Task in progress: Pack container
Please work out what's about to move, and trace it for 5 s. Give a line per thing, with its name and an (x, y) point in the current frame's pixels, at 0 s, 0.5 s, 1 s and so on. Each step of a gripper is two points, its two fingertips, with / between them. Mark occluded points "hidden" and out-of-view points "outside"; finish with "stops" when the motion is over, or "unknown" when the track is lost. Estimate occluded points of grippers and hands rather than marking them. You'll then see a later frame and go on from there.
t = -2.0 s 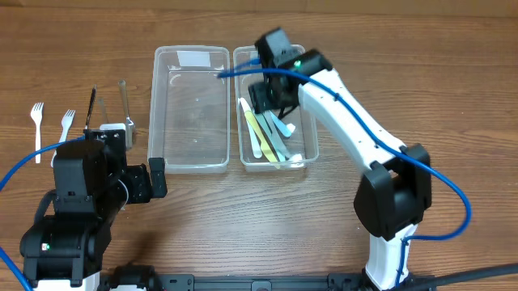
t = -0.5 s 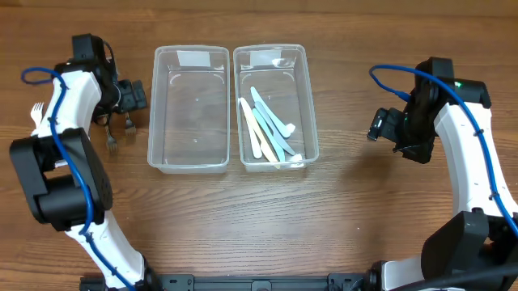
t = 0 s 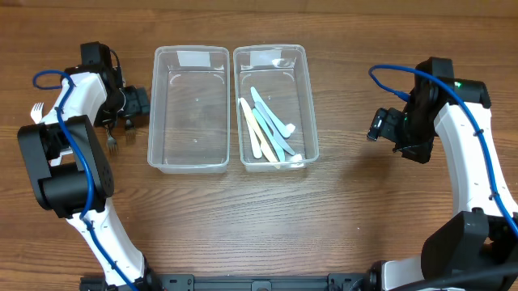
metal fork with rounded handle: (126, 112) (130, 110) (131, 69) (183, 102) (202, 115) stops
metal fork with flat handle: (107, 127) (107, 127) (107, 127) (107, 127) (107, 127) (107, 127) (107, 127) (107, 127) (112, 127) (147, 109) (182, 91)
robot's left gripper: (115, 119)/(145, 110) (133, 114)/(133, 114) (133, 64)/(133, 64) (201, 100)/(201, 100) (143, 83)/(187, 81) (75, 124)/(115, 106) (97, 138)/(132, 124) (106, 135)/(126, 128) (114, 132)/(117, 131) (114, 131)/(114, 131) (188, 85)/(188, 85)

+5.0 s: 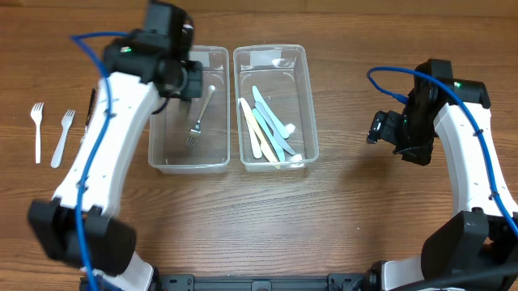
metal fork with flat handle: (182, 91) (199, 109) (202, 112) stops
slim dark metal fork: (89, 120) (89, 120) (89, 120) (89, 120) (89, 120) (89, 120) (92, 119) (117, 115) (155, 109) (185, 105) (181, 112)
robot's left gripper: (188, 85)/(188, 85) (191, 117)/(204, 117) (35, 88)/(76, 71) (72, 114)/(107, 105) (84, 126)/(117, 117) (83, 124)/(117, 115) (91, 126)/(108, 122) (100, 129)/(100, 128) (152, 57)/(152, 57) (185, 110)/(192, 111) (102, 84)/(150, 85)

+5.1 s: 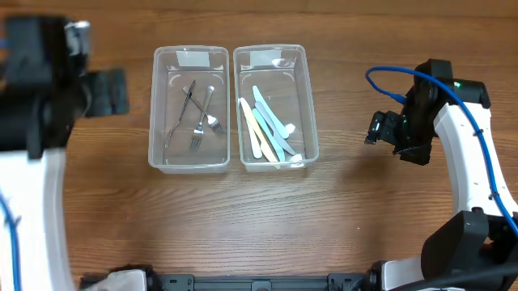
pale blue plastic fork: hidden (62, 138) (62, 138) (63, 138) (64, 138) (67, 138) (73, 138) (120, 127) (187, 118) (176, 128) (176, 128)
robot's left gripper: (64, 91)/(121, 87) (33, 122)/(78, 112) (40, 117)/(80, 116) (57, 119)/(93, 122) (62, 122)/(94, 124) (70, 122)/(85, 123) (73, 122)/(81, 123) (93, 68)/(103, 69) (187, 97)/(194, 98) (79, 38)/(131, 40) outside/(28, 90)

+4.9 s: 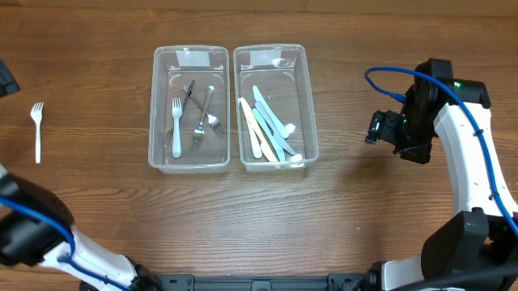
white plastic fork: (37, 132) (37, 132) (37, 132) (42, 129) (47, 125) (99, 95) (169, 101) (194, 123) stops
robot's left gripper: outside/(13, 83) (18, 121)/(55, 111) (28, 116)/(63, 109) (43, 114)/(55, 112) (45, 115)/(53, 114) (68, 36)/(79, 37) (188, 84)/(196, 85) (181, 91)/(215, 96) outside/(183, 6) (98, 27)/(154, 33) (86, 141)/(142, 139)
robot's right gripper: (367, 142)/(401, 155) (367, 143)/(401, 156) (367, 144)/(401, 158) (367, 145)/(401, 158) (367, 142)/(401, 155) (366, 133)/(402, 146) (366, 134)/(402, 148) (367, 130)/(402, 143) (359, 42)/(398, 48) (384, 67)/(432, 71) (370, 179)/(419, 174)

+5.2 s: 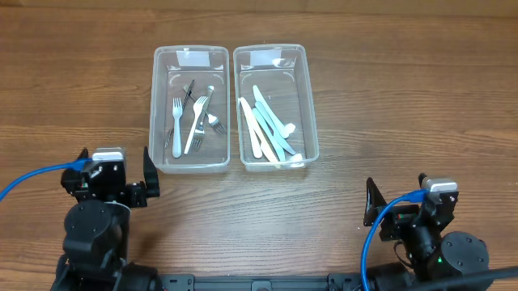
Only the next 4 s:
robot's left gripper: (90, 151)/(144, 149) (100, 190)/(150, 192) (100, 192)/(150, 194) (100, 192)/(150, 194) (100, 192)/(150, 194) (101, 189)/(151, 190) (133, 154)/(179, 163) (139, 157)/(183, 167) (139, 157)/(183, 167)
robot's right gripper: (369, 181)/(418, 177) (364, 200)/(411, 196) (374, 178)/(421, 177) (367, 158)/(410, 162) stops

